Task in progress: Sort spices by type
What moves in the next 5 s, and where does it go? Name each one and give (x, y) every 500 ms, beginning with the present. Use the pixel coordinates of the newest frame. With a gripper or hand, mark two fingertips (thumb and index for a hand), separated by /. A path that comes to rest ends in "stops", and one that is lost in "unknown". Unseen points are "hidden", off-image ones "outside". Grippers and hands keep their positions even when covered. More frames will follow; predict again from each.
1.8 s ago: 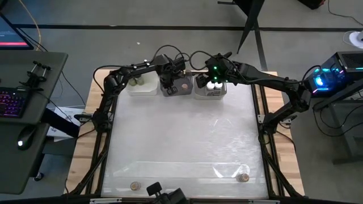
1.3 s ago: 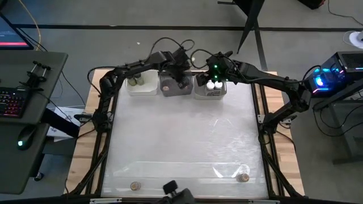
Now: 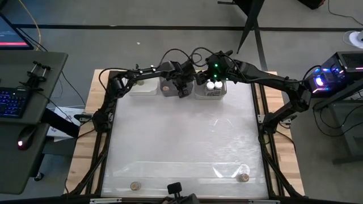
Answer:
small spice jar with copper lid: (243, 177) (243, 177) (243, 177) (243, 177) (243, 177) (243, 177) (243, 177) (243, 177) (242, 177) (237, 178) (223, 178)
robot's left gripper: (184, 87)/(184, 87) (176, 90)/(176, 90) (179, 84)/(179, 84) (167, 93)/(167, 93) (161, 99)/(161, 99) (159, 87)/(161, 90) (157, 83)/(161, 89) stops
robot's right gripper: (195, 76)/(203, 73) (195, 76)/(203, 73) (194, 76)/(203, 72) (212, 70)/(221, 65) (226, 129)/(232, 121) (240, 172)/(250, 166) (240, 179)/(251, 176) (240, 179)/(251, 177) (239, 183)/(250, 180) (242, 184)/(248, 182) (223, 150)/(223, 150)

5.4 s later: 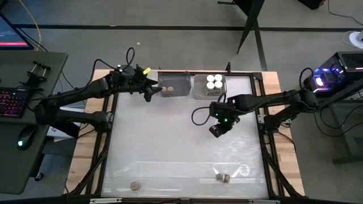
small spice jar with copper lid: (223, 178) (223, 176) (223, 174) (223, 173) hidden hidden hidden hidden hidden (184, 93) (181, 84)
robot's left gripper: (158, 83)/(162, 88) (158, 82)/(162, 88) (158, 82)/(162, 88) (158, 82)/(162, 88) (158, 82)/(162, 88) (158, 82)/(162, 88) (158, 83)/(162, 89) (158, 83)/(162, 88) (159, 80)/(162, 86) (152, 73)/(155, 82) (158, 78)/(162, 89)
robot's right gripper: (218, 135)/(219, 135) (222, 154)/(226, 150) (225, 172)/(230, 163) (227, 174)/(232, 164) (219, 172)/(221, 159) (219, 171)/(222, 159) (220, 171)/(222, 160) (224, 167)/(225, 161) (214, 140)/(216, 134) (184, 103)/(187, 99) (174, 82)/(178, 79)

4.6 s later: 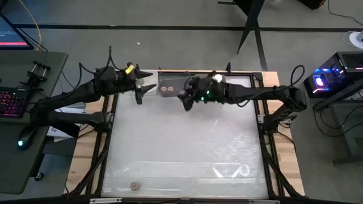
small spice jar with copper lid: (184, 93) (181, 82) (179, 71) (181, 66) (181, 62) stops
robot's left gripper: (153, 74)/(156, 84) (160, 78)/(163, 89) (162, 71)/(167, 82) (170, 69)/(175, 79) (173, 67)/(179, 76) (174, 68)/(179, 77) (171, 66)/(176, 75) (171, 66)/(176, 75) (172, 70)/(176, 79) (170, 64)/(176, 74) (172, 66)/(177, 77)
robot's right gripper: (178, 96)/(182, 92) (174, 81)/(177, 78) (176, 64)/(179, 62) (180, 57)/(181, 58) (182, 55)/(183, 58) (182, 55)/(182, 58) (182, 54)/(183, 57) stops

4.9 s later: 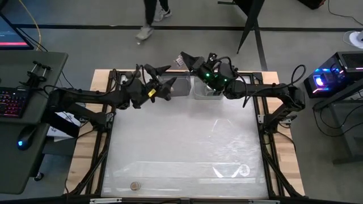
small spice jar with copper lid: (181, 60) (181, 61) (181, 63) (181, 62) (180, 64) (179, 68) (178, 69) (178, 69) (177, 70) (173, 67) (165, 66)
robot's left gripper: (171, 66)/(177, 76) (170, 62)/(177, 72) (173, 62)/(180, 72) (170, 58)/(178, 68) (174, 61)/(181, 71) (176, 63)/(183, 73) (178, 64)/(185, 74) (178, 64)/(184, 72) (179, 65)/(183, 71) (176, 62)/(180, 67) (163, 60)/(168, 66)
robot's right gripper: (182, 52)/(182, 55) (181, 53)/(182, 56) (181, 55)/(182, 57) (183, 54)/(183, 56) (181, 57)/(182, 59) (180, 59)/(181, 61) (180, 60)/(180, 62) (179, 60)/(180, 63) (179, 60)/(180, 62) (179, 57)/(180, 61) (178, 58)/(180, 59)

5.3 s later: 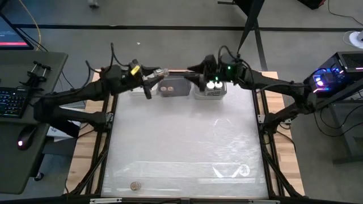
small spice jar with copper lid: (161, 73) (171, 82) (174, 81) (176, 86) (176, 86) (177, 85) (177, 84) (179, 80) (187, 74) hidden hidden
robot's left gripper: (160, 68)/(163, 74) (171, 79)/(171, 81) (176, 78)/(175, 80) (177, 83)/(175, 84) (178, 82)/(177, 83) (178, 82)/(177, 83) (178, 82)/(176, 83) (176, 74)/(174, 76) (166, 73)/(167, 75) (156, 80)/(161, 84) (144, 83)/(149, 87)
robot's right gripper: (184, 76)/(187, 69) (180, 90)/(183, 76) (177, 90)/(179, 77) (176, 91)/(178, 77) (176, 90)/(177, 80) (175, 89)/(176, 79) (174, 89)/(176, 80) (176, 83)/(179, 75) (185, 76)/(189, 71) (177, 81)/(180, 77) (176, 86)/(180, 83)

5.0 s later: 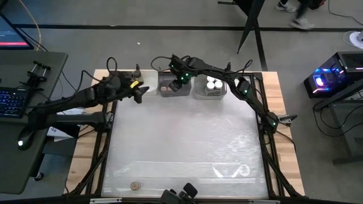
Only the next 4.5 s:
human hand: outside outside outside outside (193, 203)/(197, 200) (192, 203)/(196, 197) (189, 203)/(193, 199) (190, 203)/(194, 199) (198, 202)/(203, 196) (204, 202)/(209, 196)
robot's left gripper: (144, 83)/(149, 87) (144, 84)/(149, 88) (144, 84)/(149, 88) (143, 84)/(149, 88) (143, 84)/(149, 88) (143, 84)/(149, 88) (143, 83)/(149, 88) (143, 83)/(149, 87) (147, 114)/(148, 119) (134, 167)/(133, 173)
robot's right gripper: (176, 86)/(180, 83) (177, 90)/(182, 87) (175, 88)/(180, 85) (187, 84)/(189, 82) (185, 88)/(185, 88) (186, 88)/(186, 88) (183, 91)/(183, 91) (181, 89)/(181, 89) (186, 74)/(186, 74) (192, 70)/(192, 70)

